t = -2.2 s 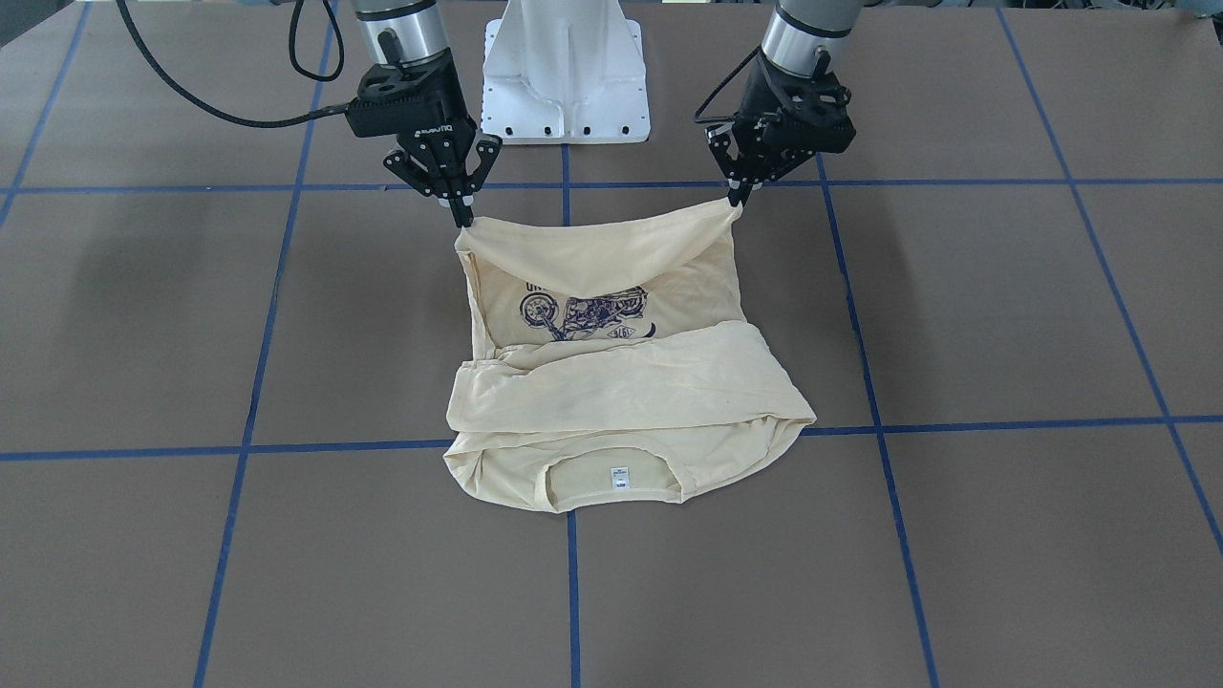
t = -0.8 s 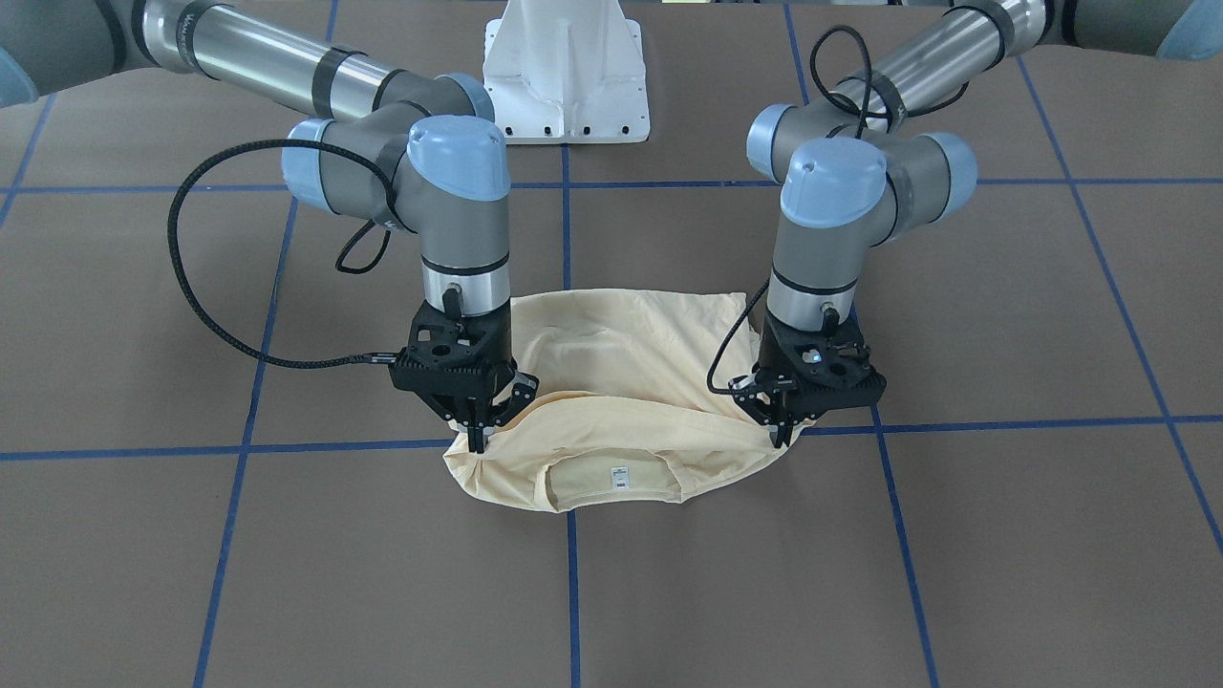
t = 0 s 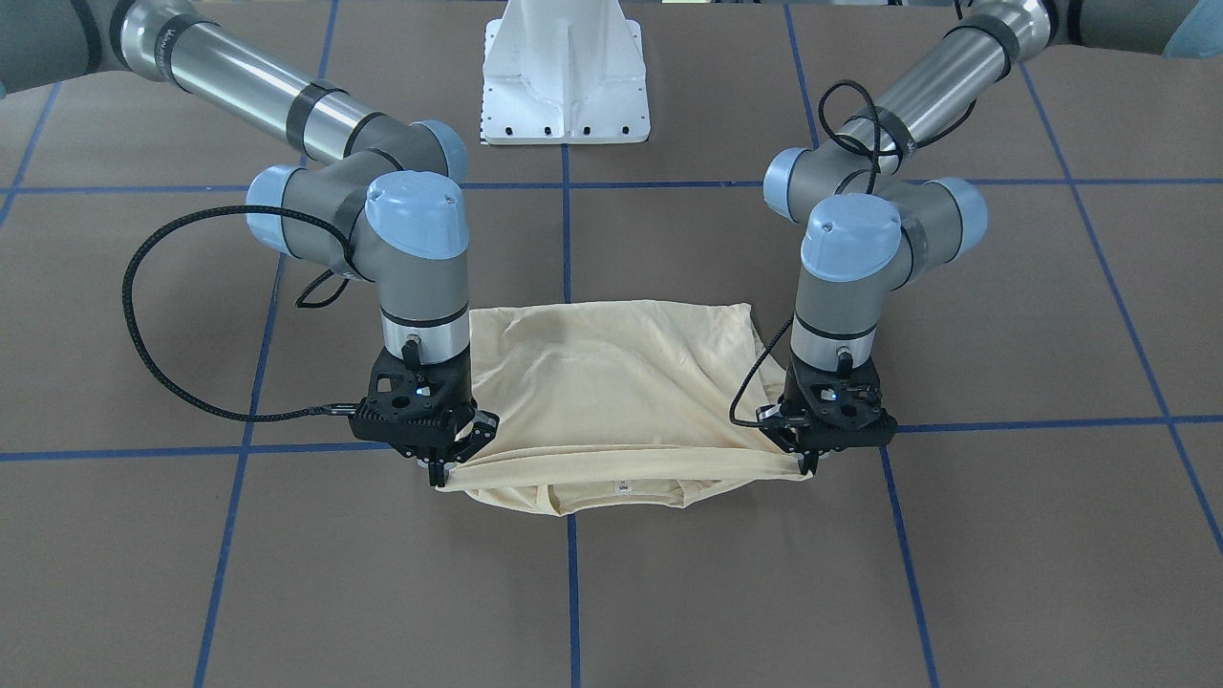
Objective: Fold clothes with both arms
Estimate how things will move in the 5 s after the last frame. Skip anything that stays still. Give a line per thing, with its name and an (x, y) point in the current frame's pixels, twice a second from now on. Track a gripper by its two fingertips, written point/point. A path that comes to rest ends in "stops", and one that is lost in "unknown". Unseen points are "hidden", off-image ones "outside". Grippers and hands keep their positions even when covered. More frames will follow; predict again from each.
cream T-shirt: (619, 401) (622, 403) (624, 404) (627, 405) (627, 405) (627, 405) (664, 417) (716, 434) (756, 457) (781, 484) (793, 497)
robot's left gripper: (808, 469)/(807, 469) (826, 473)/(805, 472) (870, 424)/(794, 409) (824, 352)/(760, 332) (767, 316)/(713, 298) (740, 312)/(732, 309) (778, 329)/(778, 328) (883, 412)/(882, 412) (937, 549)/(936, 549) (1044, 584)/(1007, 571) (1111, 543)/(1024, 507)
robot's right gripper: (441, 483)/(440, 483) (453, 485)/(427, 483) (467, 458)/(391, 460) (447, 432)/(365, 438) (447, 430)/(365, 436) (448, 430)/(366, 436) (456, 424)/(375, 430) (468, 415)/(389, 422) (473, 411)/(394, 419) (506, 407)/(428, 412) (639, 409)/(568, 405)

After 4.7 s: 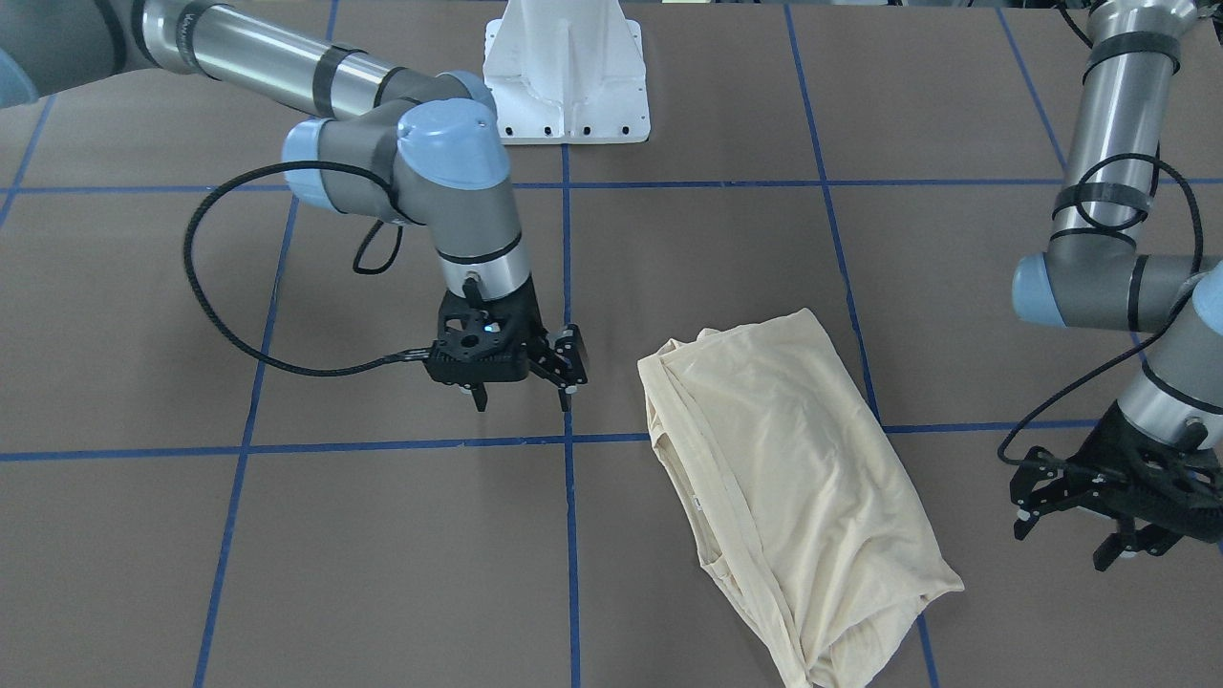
cream T-shirt: (793, 497) (793, 497) (793, 497) (793, 497) (793, 497) (790, 496) (780, 493) (769, 490) (746, 479) (674, 437) (603, 395)
robot's left gripper: (1091, 564)/(1021, 536) (1114, 537)/(1026, 502) stops
robot's right gripper: (566, 407)/(490, 407) (670, 413)/(608, 410) (683, 432)/(634, 430) (686, 439)/(640, 437) (681, 436)/(644, 433) (676, 434)/(650, 432) (667, 434)/(666, 434) (649, 431)/(648, 431) (549, 391)/(548, 391) (498, 310)/(498, 310) (492, 278)/(487, 279)

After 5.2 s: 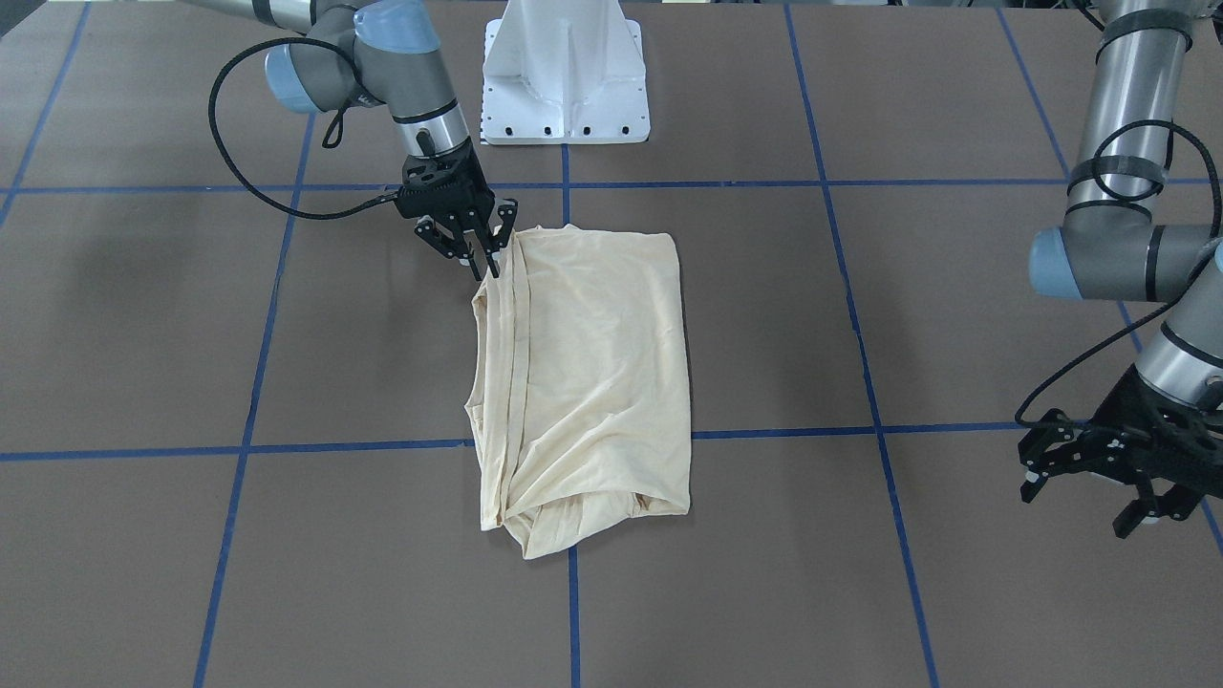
robot's right gripper: (505, 277)/(478, 282) (551, 288)/(485, 290) (537, 298)/(473, 298) (528, 297)/(465, 295) (542, 304)/(480, 301) (532, 299)/(469, 295) (512, 295)/(450, 292) (451, 282)/(387, 279) (463, 277)/(397, 277) (519, 293)/(454, 298) (524, 307)/(461, 311)

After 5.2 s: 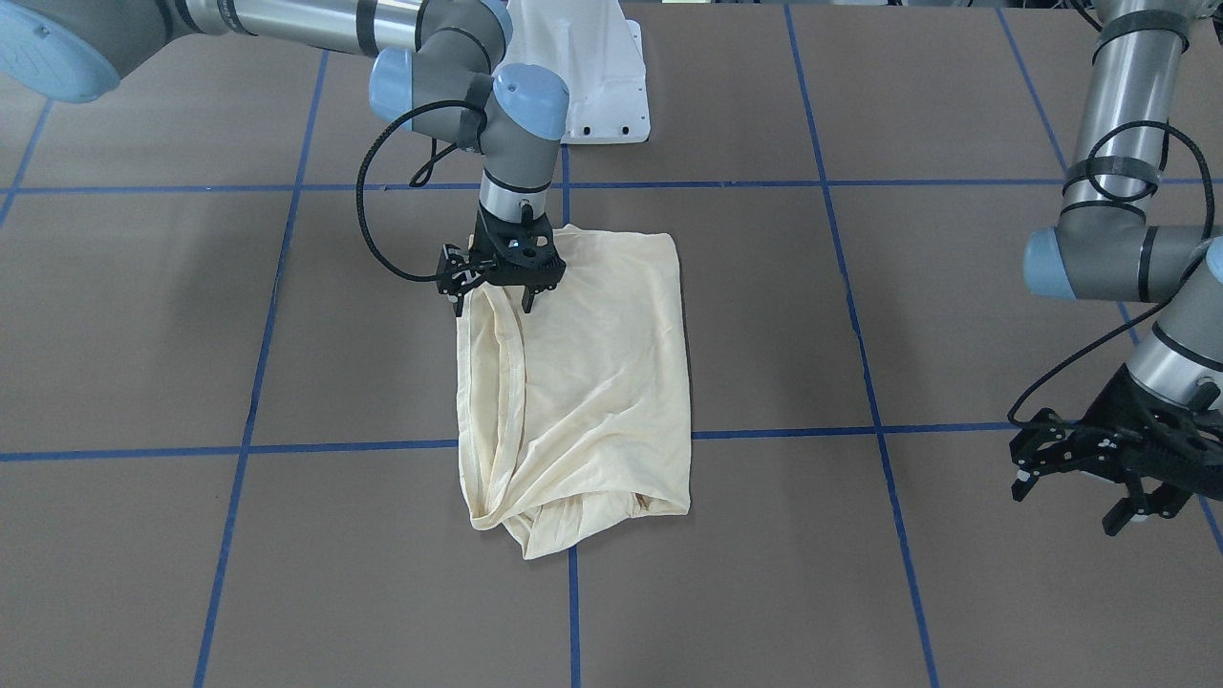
robot's left gripper: (1103, 529)/(1018, 497) (1100, 528)/(1015, 496) (1098, 528)/(1013, 496) (1096, 527)/(1011, 495) (976, 460)/(903, 433) (822, 344)/(762, 320) (722, 289)/(662, 276) (692, 268)/(636, 261) (690, 265)/(641, 259) (683, 258)/(638, 251) (673, 251)/(636, 246)
robot's right gripper: (522, 312)/(460, 316) (501, 330)/(437, 332) (455, 344)/(389, 347) (432, 320)/(362, 323) (483, 303)/(412, 311) (479, 283)/(409, 291) stops

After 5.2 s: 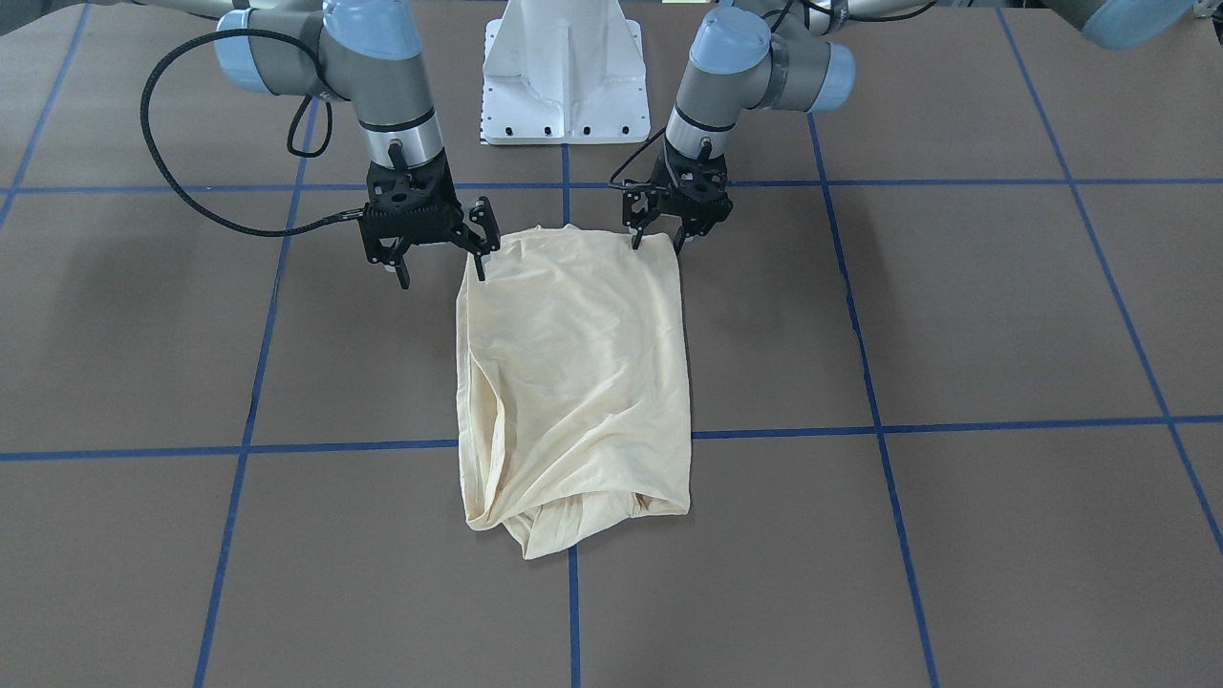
cream T-shirt: (573, 382) (573, 382) (573, 382) (573, 382) (573, 382) (573, 382) (574, 384) (574, 378) (572, 352) (570, 326) (569, 315)
robot's left gripper: (672, 251)/(635, 246) (659, 250)/(650, 249) (656, 249)/(653, 249) (655, 248)/(652, 248) (655, 248)/(652, 248) (654, 247)/(651, 246) (653, 246)/(650, 246) (653, 246)/(650, 246) (644, 232)/(641, 231) (636, 155)/(633, 154) (637, 120)/(634, 119)
robot's right gripper: (480, 279)/(411, 287) (487, 274)/(419, 282) (521, 252)/(459, 254) (533, 241)/(480, 236) (539, 256)/(491, 251) (535, 273)/(488, 267) (533, 280)/(496, 275) (522, 280)/(520, 279) (521, 273)/(519, 273) (508, 201)/(505, 201) (506, 165)/(503, 165)

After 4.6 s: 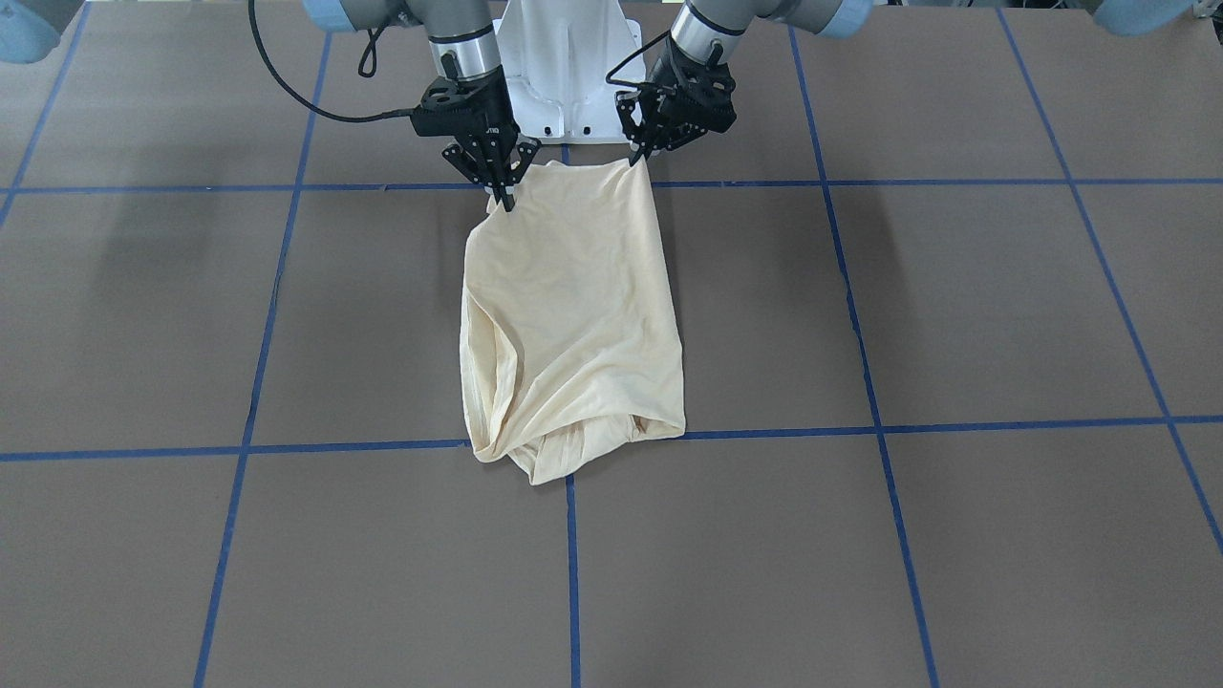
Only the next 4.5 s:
cream T-shirt: (569, 321) (569, 313) (568, 306) (568, 315) (570, 340) (575, 359) stops
robot's left gripper: (635, 138)/(632, 138) (639, 127)/(636, 126) (645, 182)/(642, 181) (666, 239)/(663, 239) (678, 310)/(675, 310) (698, 344)/(691, 344) (747, 346)/(683, 338) (788, 345)/(714, 328) (796, 347)/(722, 329) (799, 349)/(725, 331)
robot's right gripper: (506, 185)/(504, 185) (506, 175)/(504, 175) (516, 228)/(513, 228) (520, 269)/(517, 268) (535, 331)/(532, 331) (531, 374)/(528, 373) (540, 409)/(481, 408) (595, 360)/(529, 364) (586, 326)/(577, 326) (581, 322)/(581, 322)

